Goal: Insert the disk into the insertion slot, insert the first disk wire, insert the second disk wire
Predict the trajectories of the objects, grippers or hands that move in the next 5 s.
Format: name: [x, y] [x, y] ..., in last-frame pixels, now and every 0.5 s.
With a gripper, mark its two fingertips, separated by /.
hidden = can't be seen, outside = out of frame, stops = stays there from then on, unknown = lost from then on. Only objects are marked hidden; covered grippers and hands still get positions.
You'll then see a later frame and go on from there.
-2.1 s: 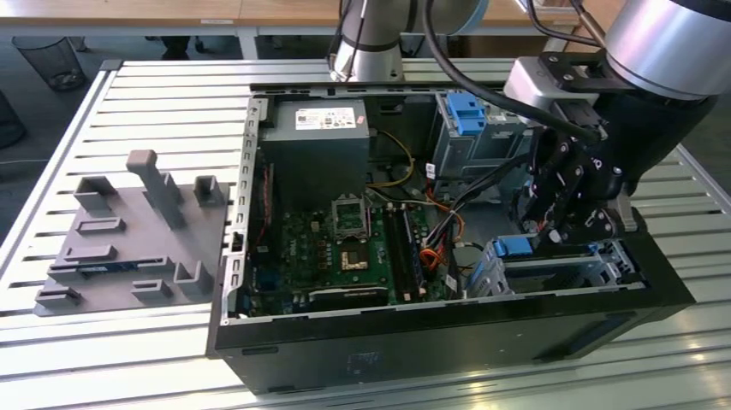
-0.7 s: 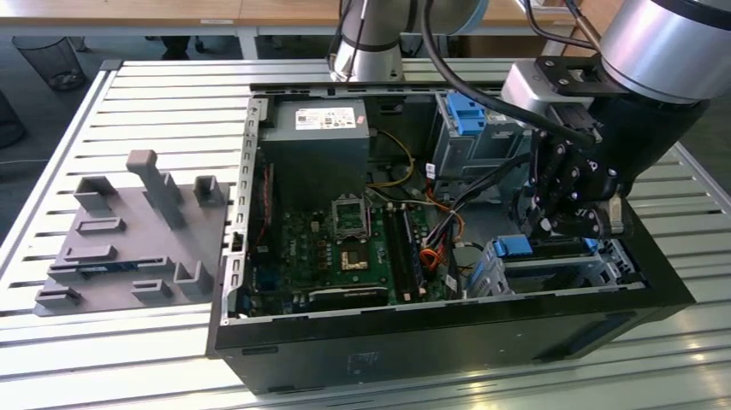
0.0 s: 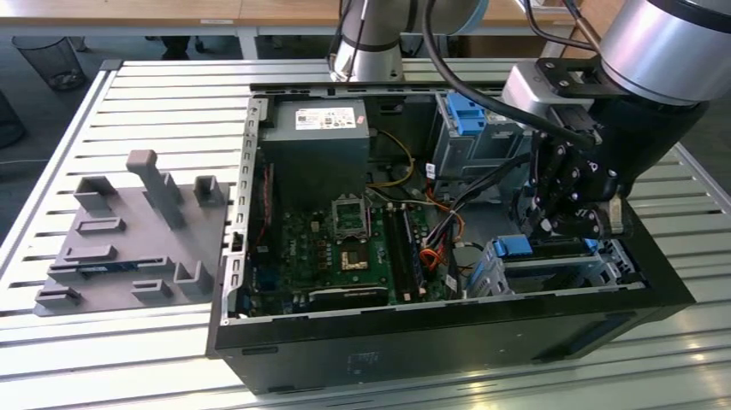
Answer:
gripper: [534, 234]/[534, 234] [535, 234]/[536, 234] [536, 234]/[537, 234] [537, 234]/[537, 235] [538, 235]/[538, 235] [540, 234]/[541, 235] [544, 234]/[544, 235] [546, 234]/[546, 235] [548, 234]/[549, 235] [553, 234]/[553, 234] [554, 233]/[555, 233]

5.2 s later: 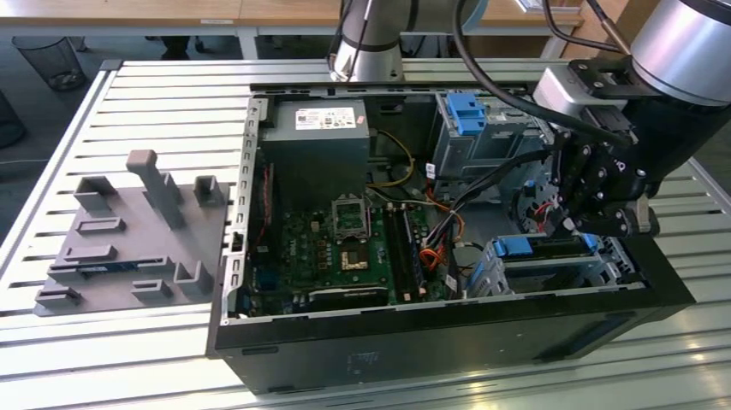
gripper: [555, 232]/[555, 232] [557, 229]/[558, 229] [557, 225]/[558, 226] [558, 223]/[558, 223] [558, 219]/[558, 219] [561, 218]/[561, 218] [561, 217]/[562, 217] [560, 214]/[561, 215] [559, 209]/[559, 210] [563, 205]/[563, 206] [563, 204]/[563, 204]

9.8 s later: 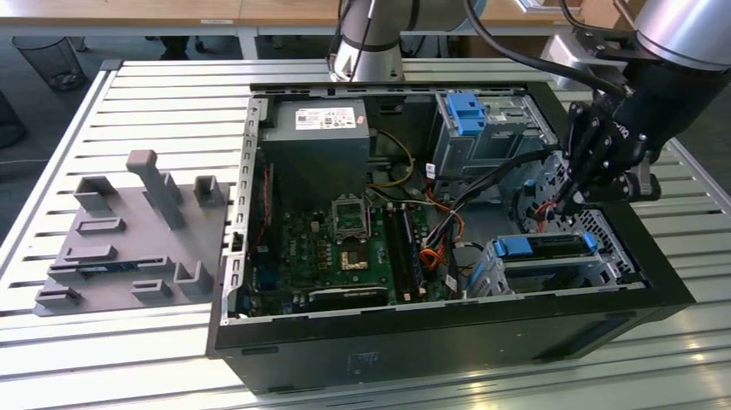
gripper: [564, 205]/[566, 210] [565, 207]/[567, 212] [567, 212]/[569, 217] [566, 214]/[568, 219] [566, 219]/[569, 224] [564, 221]/[566, 226] [563, 223]/[566, 228] [564, 226]/[567, 230] stops

